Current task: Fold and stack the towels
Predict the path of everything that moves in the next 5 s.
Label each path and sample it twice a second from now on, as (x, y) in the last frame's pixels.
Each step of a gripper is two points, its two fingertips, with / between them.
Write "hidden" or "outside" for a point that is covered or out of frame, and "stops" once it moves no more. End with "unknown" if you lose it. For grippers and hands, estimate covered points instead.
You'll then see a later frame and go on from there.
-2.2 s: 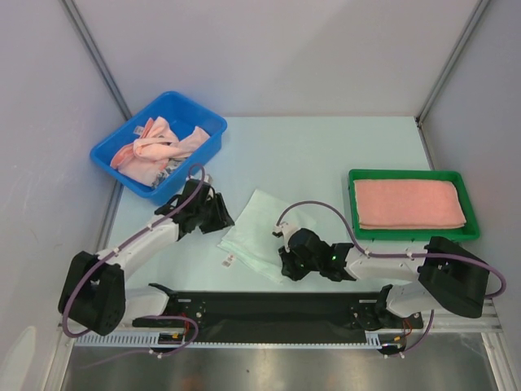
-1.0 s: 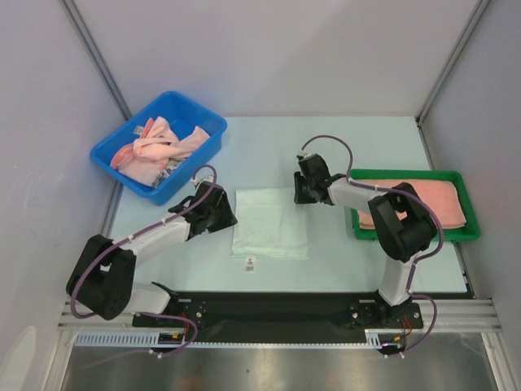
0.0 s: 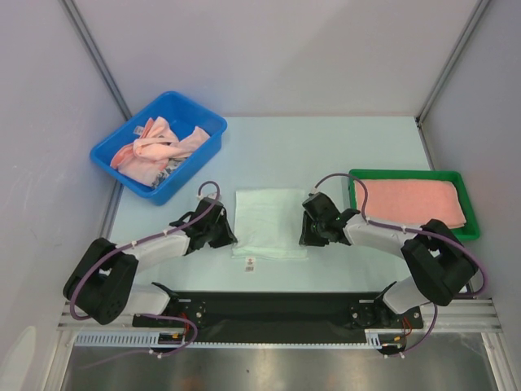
robot's left gripper: (235, 240)/(236, 240) (234, 242)/(234, 242) (232, 240)/(232, 240) (232, 246)/(234, 245) (231, 249)/(238, 248) (234, 251)/(234, 251) (234, 244)/(234, 244) (234, 245)/(235, 245) (236, 240)/(236, 240) (235, 265)/(235, 265) (234, 250)/(234, 250)
robot's right gripper: (300, 242)/(305, 243) (304, 243)/(304, 243) (305, 242)/(305, 242) (303, 242)/(306, 242) (302, 246)/(308, 246) (305, 247)/(305, 247) (305, 243)/(305, 243) (304, 242)/(304, 242) (303, 237)/(303, 237) (311, 258)/(311, 258) (305, 248)/(305, 248)

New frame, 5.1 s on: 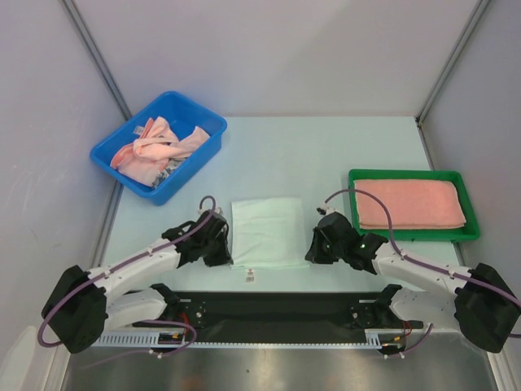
pale mint towel: (269, 233) (268, 238) (269, 238) (269, 238) (269, 237) (269, 237) (269, 237) (270, 236) (273, 230) (272, 214) (272, 217)
robot's left gripper: (231, 262)/(231, 262) (230, 269)/(230, 269) (223, 248)/(234, 246) (229, 210)/(238, 209) (229, 205)/(237, 203) (230, 194)/(240, 196) (230, 203)/(237, 205) (234, 204)/(234, 204) (238, 199)/(238, 199) (241, 180)/(241, 180) (238, 182)/(238, 182)
robot's right gripper: (307, 256)/(307, 256) (308, 265)/(308, 265) (311, 255)/(317, 255) (294, 206)/(297, 206) (297, 206)/(300, 205) (296, 192)/(303, 190) (299, 202)/(304, 200) (300, 203)/(301, 202) (305, 197)/(305, 197) (310, 183)/(310, 183) (312, 193)/(312, 193)

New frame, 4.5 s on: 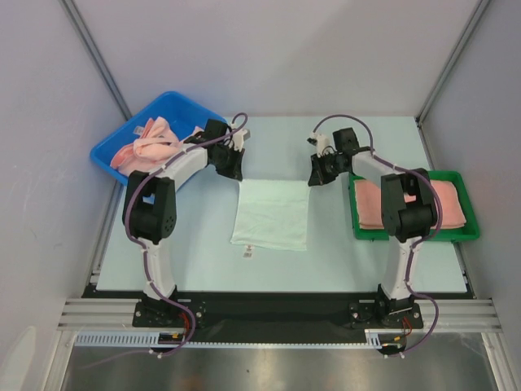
pale mint towel: (272, 214) (272, 217) (271, 228) (270, 230) (272, 232) (272, 232) (272, 232) (270, 232) stops
robot's left gripper: (241, 179)/(241, 179) (238, 181)/(238, 181) (234, 205)/(234, 205) (235, 222)/(235, 222) (232, 236)/(234, 237) (230, 221)/(240, 223) (238, 239)/(247, 238) (243, 214)/(254, 213) (235, 212)/(249, 210) (232, 223)/(245, 222) (225, 231)/(239, 229)
robot's right gripper: (310, 184)/(310, 184) (311, 193)/(311, 193) (307, 215)/(307, 215) (307, 235)/(307, 235) (308, 246)/(308, 246) (300, 234)/(306, 233) (305, 241)/(309, 241) (302, 216)/(307, 216) (310, 211)/(316, 212) (298, 221)/(303, 221) (293, 226)/(306, 227)

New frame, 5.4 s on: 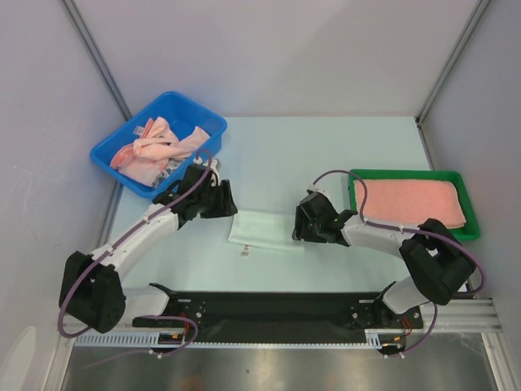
pale mint towel: (267, 231) (289, 222) (311, 213) (349, 200) (371, 192) (377, 193) (387, 194) (393, 197) stops
robot's left gripper: (221, 212)/(236, 210) (203, 191)/(220, 190) (197, 192)/(215, 192) (204, 198)/(222, 198) (207, 198)/(225, 199) (211, 202)/(228, 202) (212, 202)/(229, 202) (213, 200)/(231, 200) (184, 152)/(207, 149) (144, 157)/(157, 151) (154, 138)/(154, 138)
robot's right gripper: (294, 235)/(308, 237) (297, 235)/(297, 235) (328, 207)/(328, 207) (374, 186)/(374, 186) (404, 181)/(404, 181) (407, 188)/(407, 188) (415, 187)/(415, 187) (409, 188)/(427, 191) (355, 171)/(380, 175) (312, 164)/(338, 164) (307, 163)/(332, 162)

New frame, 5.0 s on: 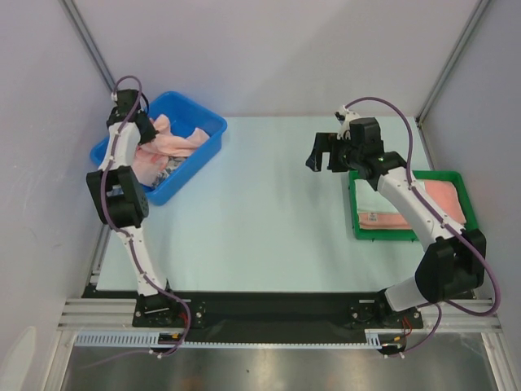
pink towel with small dark motif: (171, 141) (225, 117) (279, 225) (279, 235) (281, 236) (282, 234) (282, 233) stops
robot's left gripper: (153, 139)/(153, 139) (209, 99)/(209, 99) (233, 243)/(241, 242) (258, 195)/(265, 196) (306, 230)/(310, 241) (293, 242)/(295, 252) (297, 233)/(297, 233) (280, 209)/(280, 209) (307, 234)/(310, 242) (297, 232)/(300, 243) (299, 226)/(300, 233)
robot's right gripper: (308, 163)/(332, 162) (318, 162)/(344, 158) (315, 191)/(338, 190) (306, 216)/(315, 216) (343, 185)/(351, 190) (346, 181)/(353, 185) (343, 180)/(353, 186) (317, 190)/(330, 194) (330, 185)/(342, 191) (336, 183)/(347, 188) (335, 184)/(347, 189)

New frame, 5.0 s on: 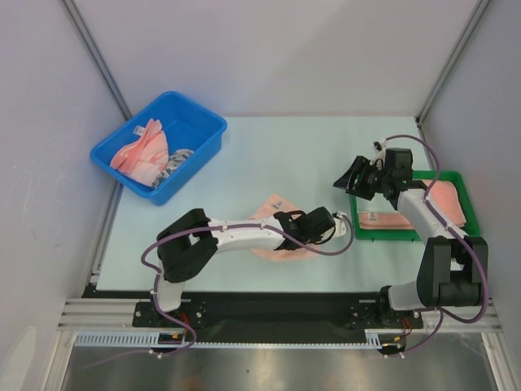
pink towel with small dark motif: (282, 230) (281, 233) (267, 227) (263, 228) (265, 229) (269, 228) (275, 226) (279, 224) (279, 225) (283, 205) (287, 183)
robot's left gripper: (298, 226)/(300, 232) (294, 221)/(294, 221) (238, 184)/(238, 184) (216, 197)/(216, 197) (221, 199)/(221, 199) (250, 189)/(250, 189) (234, 203)/(234, 203) (230, 209)/(230, 209) (233, 208)/(233, 208) (234, 207)/(234, 207) (242, 180)/(242, 180)
robot's right gripper: (335, 184)/(346, 190) (334, 184)/(346, 190) (305, 188)/(315, 190) (268, 184)/(278, 184) (250, 192)/(255, 192) (300, 173)/(300, 173) (283, 204)/(288, 204) (289, 184)/(296, 183) (286, 192)/(292, 190) (291, 193)/(291, 193) (303, 160)/(303, 160)

